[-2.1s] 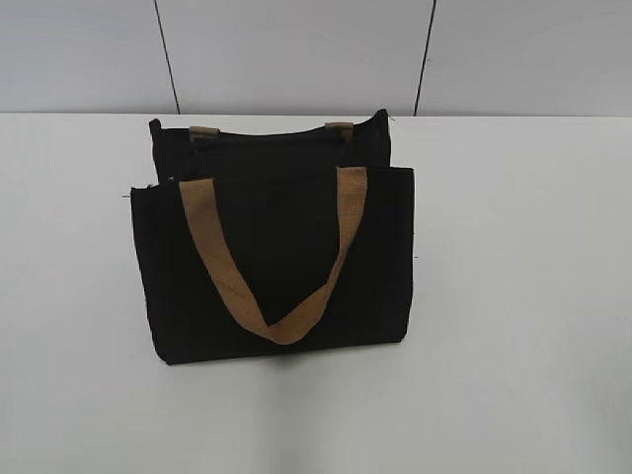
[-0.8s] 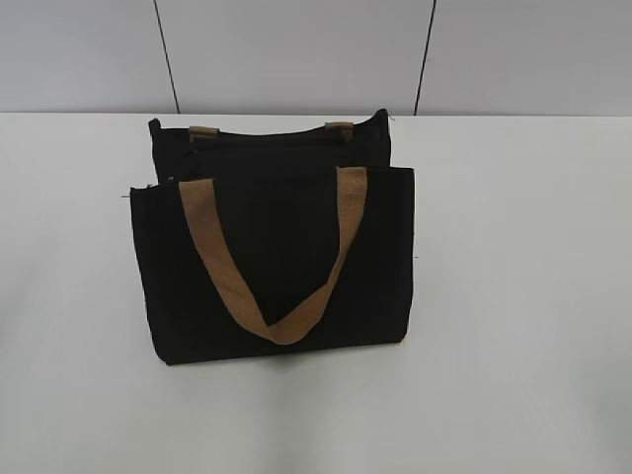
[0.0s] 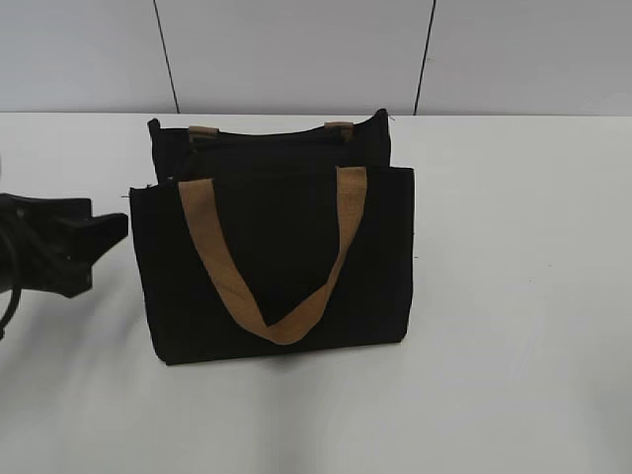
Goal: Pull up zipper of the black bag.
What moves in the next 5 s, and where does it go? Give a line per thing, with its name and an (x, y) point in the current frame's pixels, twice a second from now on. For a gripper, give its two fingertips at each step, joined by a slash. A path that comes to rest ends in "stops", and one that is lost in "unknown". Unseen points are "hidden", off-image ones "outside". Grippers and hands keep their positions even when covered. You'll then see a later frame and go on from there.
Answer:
metal zipper pull with ring: hidden hidden hidden (136, 167) (149, 159) (157, 158) (157, 156) (157, 150) (161, 144) hidden hidden
robot's left gripper: (85, 205)/(118, 219) (167, 247)/(180, 267) (189, 238)/(196, 251) (175, 215)/(176, 217) (123, 134)/(124, 135) (101, 112)/(102, 114) (100, 106)/(101, 108) (92, 78)/(94, 80) (97, 80)/(99, 82) (100, 80)/(101, 81) (104, 79)/(105, 81)
robot's right gripper: outside outside outside outside outside outside (628, 118)/outside (341, 161)/(395, 149) (155, 144)/(203, 136) (148, 170)/(178, 162) (165, 163)/(166, 162)

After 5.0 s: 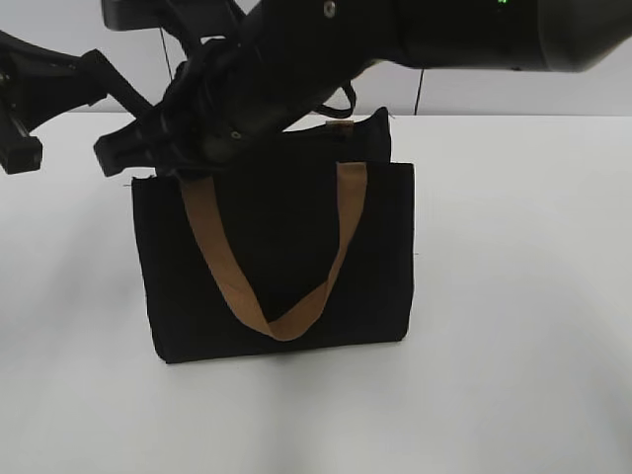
black tote bag with brown handles: (274, 236) (274, 239) (274, 240) (276, 240) (279, 239) (288, 236) (283, 237) stops
metal zipper pull with ring: hidden (168, 136) (193, 163) (231, 161) (317, 153) (378, 152) (375, 154) (361, 154) stops
robot's left gripper: (104, 79)/(105, 81) (98, 88)/(100, 89) (77, 116)/(78, 117) (76, 116)/(77, 117) (74, 115)/(75, 116) (79, 128)/(81, 128) (78, 142)/(93, 150) (38, 128)/(86, 141) (38, 120)/(92, 144) (9, 206)/(66, 241) outside
robot's right gripper: (165, 163)/(166, 162) (161, 126)/(161, 126) (203, 159)/(203, 159) (260, 176)/(260, 176) (357, 161)/(357, 161) (429, 161)/(429, 161) (439, 175)/(453, 164) (429, 135)/(480, 94) (518, 219)/(573, 169) (609, 279)/outside outside

